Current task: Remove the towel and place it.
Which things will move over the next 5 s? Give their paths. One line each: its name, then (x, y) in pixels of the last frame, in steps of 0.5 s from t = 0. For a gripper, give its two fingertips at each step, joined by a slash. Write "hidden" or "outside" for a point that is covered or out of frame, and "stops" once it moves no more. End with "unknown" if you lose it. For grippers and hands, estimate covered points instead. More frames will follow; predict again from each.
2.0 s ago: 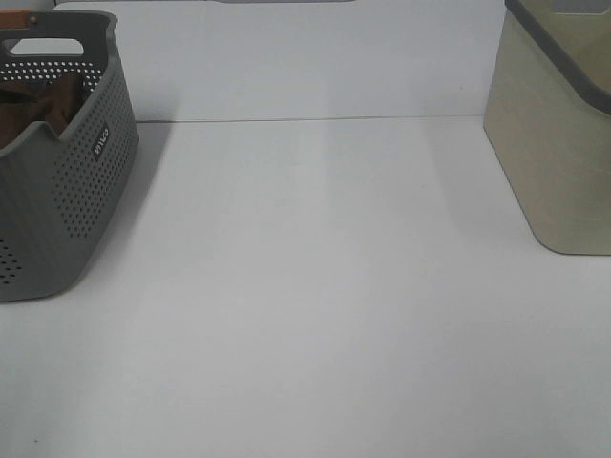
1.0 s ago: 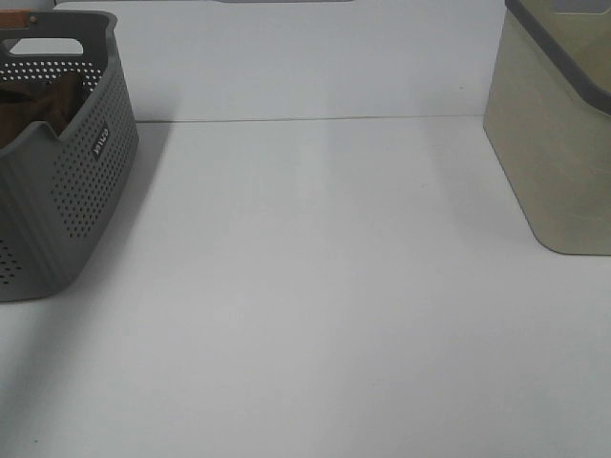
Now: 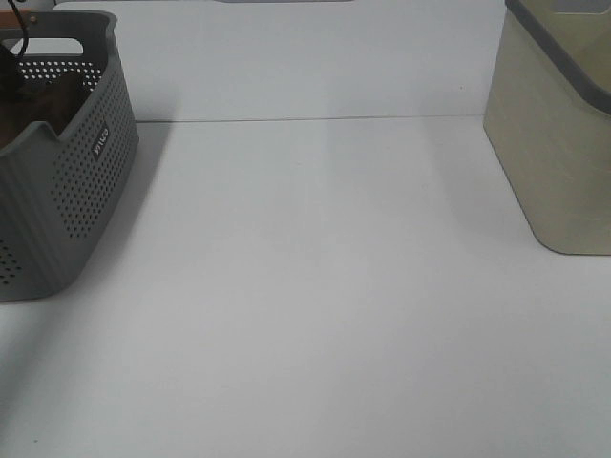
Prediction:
brown towel: (34, 111) (34, 111) (34, 111) (34, 111) (34, 111) (34, 111) (34, 111) (34, 102) (32, 84) (34, 66) (75, 60)
left gripper: (0, 107)/(19, 99) (0, 113)/(24, 106) (8, 120)/(40, 114) (20, 121)/(48, 116) (29, 122)/(53, 117) (34, 121)/(52, 117) (39, 121)/(50, 118) (42, 120)/(50, 118) outside outside outside

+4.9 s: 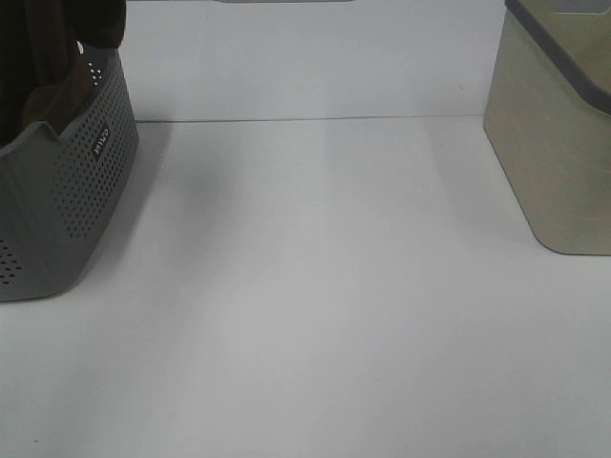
brown towel: (48, 57) (151, 66) (181, 69) (205, 71) (203, 66) (200, 62) (199, 70) (209, 92) (269, 115) (380, 106) (359, 114)
right gripper: outside outside outside (402, 200)/(442, 159) (338, 170)/(369, 135) (278, 141)/(300, 114) (279, 123)/(286, 112) (294, 90)/(295, 80) (367, 166)/(365, 156) outside outside

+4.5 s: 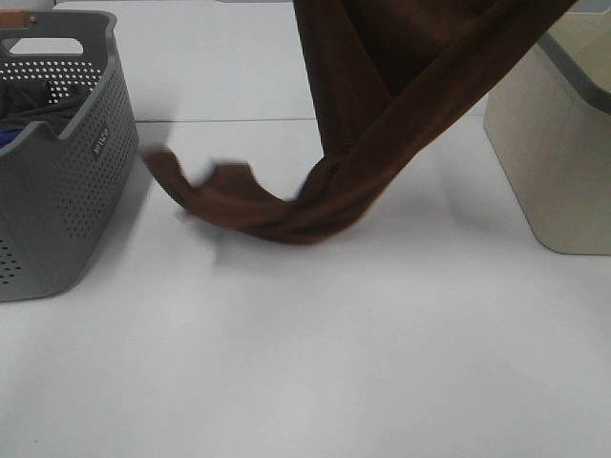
brown towel: (382, 105) (361, 113) (340, 122) (317, 119) (294, 75) (310, 84) (297, 128) (296, 231) (283, 277) (280, 265) (277, 252)
left gripper: outside outside outside outside outside outside (106, 58)/(115, 56) (58, 202)/(69, 200) (50, 264)/(62, 262) (59, 229)/(70, 227) (68, 194)/(79, 192)
right gripper: outside outside outside outside outside outside (443, 76)/(451, 76) (484, 228)/(495, 228) (515, 293)/(526, 293) (499, 244)/(509, 244) (483, 195)/(493, 195)

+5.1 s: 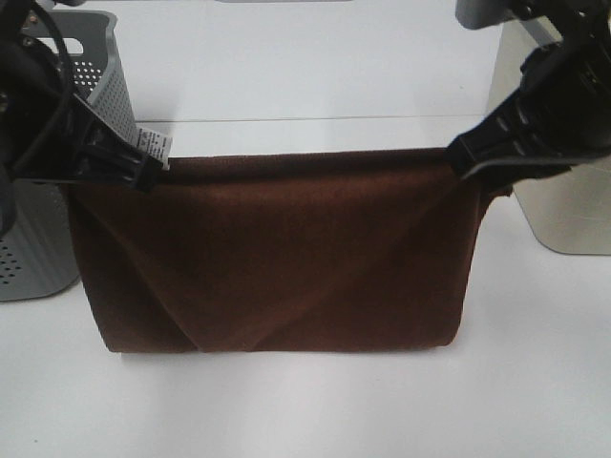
brown towel: (277, 250) (273, 168) (269, 86) (265, 67) (276, 94) (280, 143) (286, 237) (289, 324) stops
left gripper: (69, 189)/(80, 187) outside outside outside outside (103, 95)/(114, 93) (82, 276)/(94, 274) (89, 456)/(105, 456) (71, 441)/(133, 442) (103, 311)/(163, 318) (101, 181)/(170, 186)
right gripper: (481, 189)/(491, 189) outside outside outside outside (453, 104)/(461, 104) (510, 289)/(520, 289) (571, 441)/(586, 444) (547, 433)/(599, 442) (494, 330)/(576, 320) (393, 178)/(450, 164)

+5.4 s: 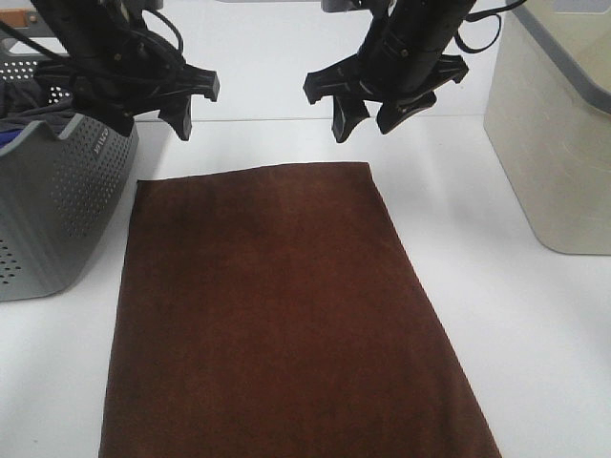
brown towel: (286, 324) (286, 324) (286, 324) (287, 324) (287, 323) (309, 319) (321, 320) (321, 320) (323, 314) (327, 306) (330, 296)
left gripper: (126, 135)/(185, 140) (148, 132)/(201, 138) (147, 131)/(200, 137) (147, 130)/(200, 137) (147, 130)/(200, 137) (152, 154)/(202, 164) (176, 161)/(222, 168) (191, 170)/(229, 173) (205, 150)/(233, 153) (219, 124)/(234, 125) (231, 98)/(238, 98)
right gripper: (339, 142)/(384, 134) (351, 151)/(388, 147) (355, 177)/(388, 173) (362, 172)/(382, 170) (369, 167)/(377, 166) (404, 142)/(410, 142) (429, 147)/(435, 147) (427, 147)/(433, 147) (424, 131)/(430, 131) (421, 111)/(427, 111) (417, 86)/(423, 86)

